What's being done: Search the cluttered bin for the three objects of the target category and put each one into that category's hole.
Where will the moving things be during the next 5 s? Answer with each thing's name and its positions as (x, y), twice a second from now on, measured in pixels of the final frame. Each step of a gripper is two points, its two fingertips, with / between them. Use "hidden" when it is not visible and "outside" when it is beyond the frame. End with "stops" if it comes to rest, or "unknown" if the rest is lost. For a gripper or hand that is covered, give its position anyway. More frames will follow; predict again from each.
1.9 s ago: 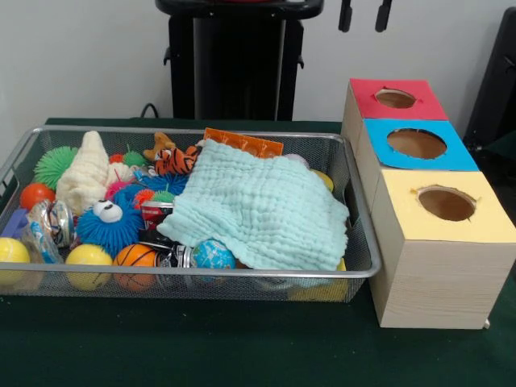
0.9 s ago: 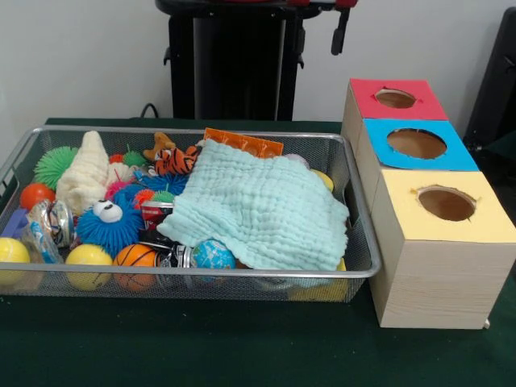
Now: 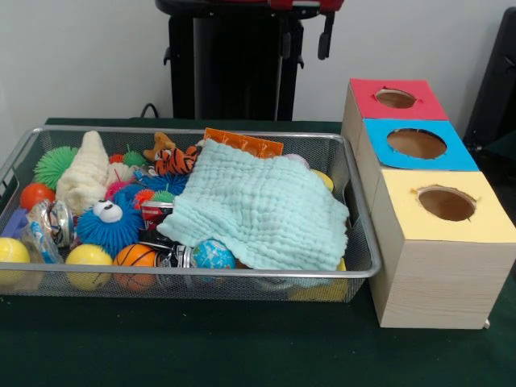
gripper: (314, 56)/(286, 56) (310, 67)/(282, 67) (308, 84)/(280, 84) (307, 93)/(280, 93) (308, 104)/(281, 103) (306, 119)/(278, 118) (295, 126)/(267, 125) (266, 127)/(238, 125) (246, 126)/(218, 123) (229, 132)/(201, 129) (209, 132)/(182, 129)

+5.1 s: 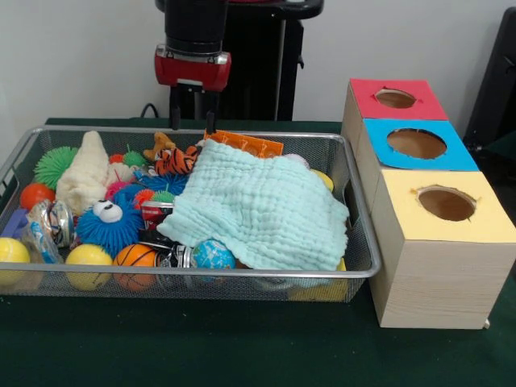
gripper: (200, 131)/(173, 128) (190, 134)/(164, 131) (204, 137)/(178, 135) (236, 141)/(210, 141) (258, 150)/(232, 151) (251, 154)/(225, 155) (232, 160)/(204, 160) (215, 168)/(185, 168) (185, 175)/(152, 175) (151, 190)/(114, 190) (117, 201)/(76, 199)

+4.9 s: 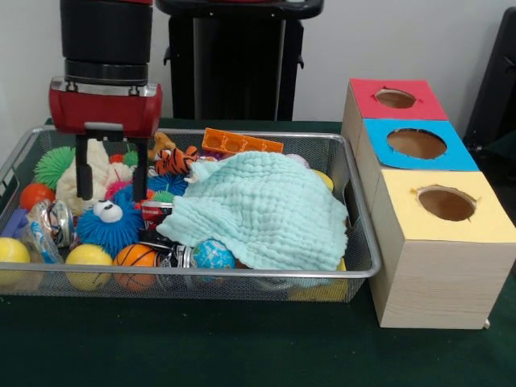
gripper: (125, 199)/(84, 198) (108, 219)/(66, 217) (111, 273)/(69, 272) (95, 281)/(55, 279) (38, 258)/outside outside outside outside (34, 239)/outside (70, 237)/(34, 235) (89, 237)/(55, 236)

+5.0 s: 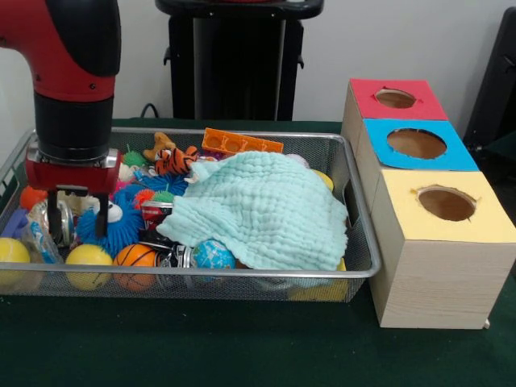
gripper: (89, 237)/(55, 236) (92, 225)/(59, 224) (72, 212)/(38, 210) (67, 215)/(33, 212) (78, 231)/(45, 229) (74, 235)/(41, 233) (64, 230)/(29, 227) (55, 226)/(19, 222) (61, 241)/(25, 238) (65, 252)/(30, 249) (57, 252)/(22, 249)

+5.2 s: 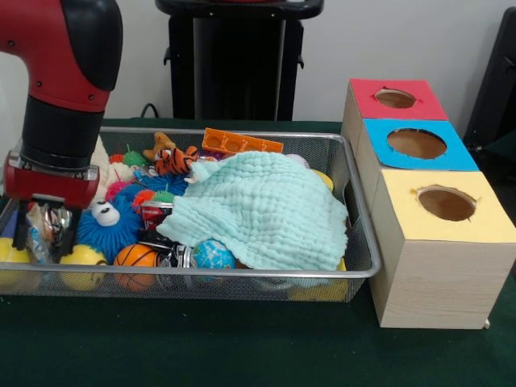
crushed clear plastic bottle with blue label: (37, 244) (34, 244) (31, 245) (30, 246) (31, 247) (36, 245) (56, 237) (78, 220) (116, 191) (167, 150) (210, 120)
crushed silver can: (50, 223) (49, 224) (49, 224) (49, 224) (47, 221) (48, 220) (49, 216) stops
yellow ball: (83, 267) (81, 267) (81, 267) (81, 267) (81, 267) (81, 267) (89, 265) (98, 258) (92, 260) stops
gripper: (52, 253)/(17, 250) (38, 258)/(2, 254) (36, 263)/(0, 259) (30, 265)/(5, 262) (23, 267)/(19, 266) (29, 265)/(25, 264) (52, 250)/(48, 250) (70, 226)/(65, 226) (112, 196)/(107, 196) (160, 155)/(156, 154) (204, 114)/(200, 114)

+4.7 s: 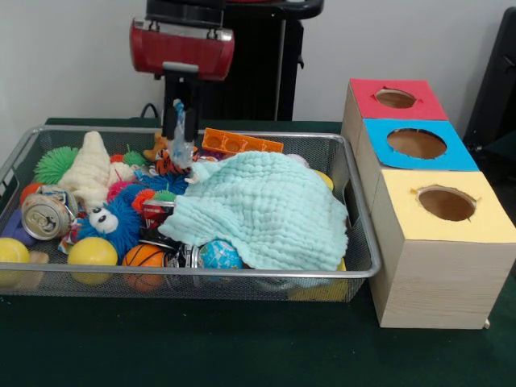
crushed clear plastic bottle with blue label: (180, 135) (230, 110) (280, 94) (334, 82) (364, 74) (376, 72) (384, 84) (393, 96) (399, 111) (409, 130) (423, 140)
gripper: (175, 138)/(171, 137) (224, 108)/(220, 108) (278, 101)/(274, 101) (337, 89)/(334, 88) (364, 75)/(361, 75) (373, 74)/(369, 73) (381, 90)/(377, 89) (393, 100)/(389, 100) (395, 113)/(391, 113) (408, 139)/(404, 139) (426, 156)/(422, 155)

